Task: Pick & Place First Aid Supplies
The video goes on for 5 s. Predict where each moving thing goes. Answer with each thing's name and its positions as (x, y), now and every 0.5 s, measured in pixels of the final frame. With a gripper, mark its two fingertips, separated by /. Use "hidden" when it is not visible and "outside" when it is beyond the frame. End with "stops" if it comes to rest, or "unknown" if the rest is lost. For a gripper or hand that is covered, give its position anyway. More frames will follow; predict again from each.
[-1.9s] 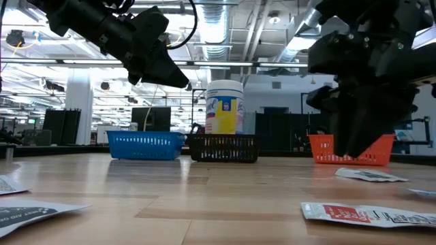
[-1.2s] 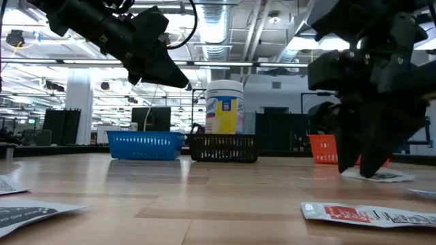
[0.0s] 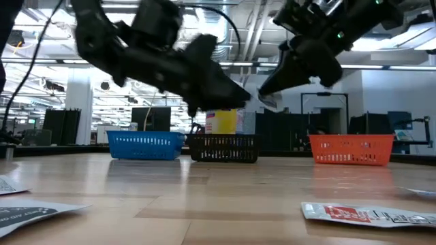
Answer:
white packet with dark label: (271, 101) (270, 109) (264, 104) (260, 104) (261, 103) (262, 99) (263, 96) (264, 99) (264, 97) (265, 92) (266, 89)
robot's left gripper: (246, 104)/(250, 98) (258, 108)/(263, 99) (256, 109)/(262, 101) (258, 106)/(258, 106) (259, 108)/(259, 108) (260, 102)/(260, 102) (261, 99)/(261, 99) (259, 104)/(259, 104) (259, 103)/(259, 103) (262, 94)/(263, 94) (262, 94)/(263, 94)
robot's right gripper: (261, 92)/(260, 91) (268, 102)/(268, 100) (257, 93)/(257, 92) (252, 86)/(252, 83) (264, 92)/(262, 87) (262, 98)/(260, 95) (263, 94)/(262, 94) (271, 87)/(270, 86) (272, 85)/(271, 84) (257, 81)/(256, 79) (256, 82)/(256, 82)

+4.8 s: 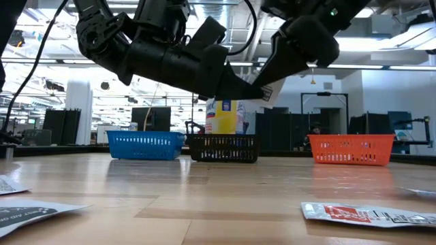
white packet with dark label: (266, 89) (266, 88) (272, 76) (262, 103) (262, 101) (266, 89) (269, 80) (268, 82) stops
robot's left gripper: (262, 94)/(262, 94) (262, 95)/(262, 95) (264, 91)/(264, 91) (257, 108)/(257, 108) (257, 106)/(257, 106) (261, 98)/(261, 98) (264, 86)/(264, 86) (263, 88)/(263, 88) (262, 90)/(262, 90) stops
robot's right gripper: (255, 85)/(255, 84) (259, 78)/(258, 77) (268, 63)/(268, 63) (272, 65)/(272, 65) (278, 78)/(278, 77) (269, 78)/(268, 77) (261, 77)/(261, 77) (260, 73)/(260, 73) (259, 71)/(258, 71) (258, 70)/(258, 70) (263, 75)/(262, 74)

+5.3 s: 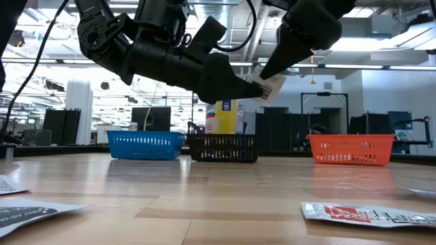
white packet with dark label: (266, 85) (265, 85) (264, 85) (261, 91) (235, 117) hidden hidden hidden hidden hidden hidden
robot's left gripper: (261, 92)/(261, 93) (262, 92)/(262, 92) (261, 92)/(261, 93) (259, 94)/(259, 94) (227, 118)/(228, 118) (228, 114)/(233, 116) (244, 56)/(248, 52) (240, 57)/(244, 53) (234, 52)/(237, 47) (233, 43)/(236, 37) (216, 0)/outside
robot's right gripper: (262, 77)/(262, 77) (263, 80)/(263, 79) (277, 90)/(276, 89) (278, 92)/(278, 92) (297, 102)/(296, 102) (296, 102)/(296, 102) (289, 106)/(289, 106) (278, 112)/(278, 112) (267, 61)/(267, 61) (338, 44)/(336, 45) (349, 66)/(345, 67)

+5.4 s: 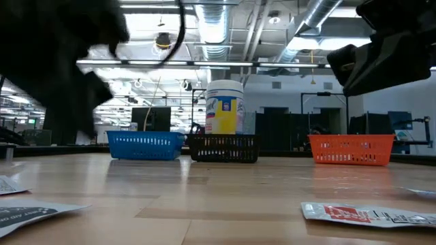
small white printed packet: (5, 185) (6, 186) (7, 187) (114, 167) (131, 166) (123, 167) (121, 167) (121, 168) (163, 144) (217, 101) (229, 78)
robot's left gripper: (99, 129)/(88, 121) (45, 139)/(22, 131) (14, 180)/outside (152, 143)/(151, 148) (151, 165)/(151, 166) (147, 144)/(142, 143) (125, 160)/(121, 165) (112, 171)/(109, 173) (163, 152)/(163, 152) (214, 87)/(214, 87) (223, 68)/(223, 68)
robot's right gripper: (350, 92)/(346, 92) (360, 111)/(356, 111) (360, 111)/(356, 111) (358, 109)/(354, 109) (358, 109)/(354, 109) (358, 109)/(354, 109) (358, 109)/(354, 110) (358, 109)/(354, 109) (302, 77)/(300, 78) (284, 59)/(281, 69) (241, 61)/(240, 73)

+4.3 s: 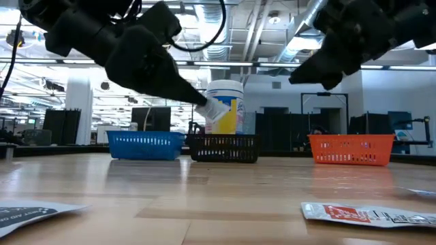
small white printed packet: (213, 110) (224, 87) (231, 76) (229, 76) (231, 79) (230, 77) (229, 74) (267, 82) (304, 90) hidden hidden
robot's left gripper: (206, 102)/(206, 102) (222, 68)/(222, 68) (222, 68)/(222, 68) (222, 68)/(222, 68) (221, 69)/(223, 67) (226, 73)/(227, 68) stops
robot's right gripper: (292, 76)/(290, 80) (258, 64)/(256, 76) (224, 82)/(226, 89) (225, 90)/(225, 90) (229, 97)/(229, 97) (224, 86)/(224, 86) (226, 92)/(226, 92) (240, 109)/(240, 109) (296, 99)/(296, 99) (339, 115)/(340, 114) (336, 124)/(340, 121)

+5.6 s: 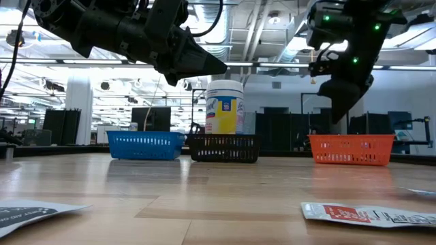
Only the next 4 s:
long flat white packet: (426, 193) (426, 193) (426, 193) (426, 193) (426, 193) (426, 195) (425, 197) (393, 176) (331, 156)
robot's right gripper: (334, 123)/(337, 120) (311, 115)/(311, 114) (389, 100)/(369, 105) (424, 142)/(367, 140) outside/(382, 137) outside/(374, 187) outside/(428, 201) (351, 146)/(351, 146) (311, 128)/(311, 128)

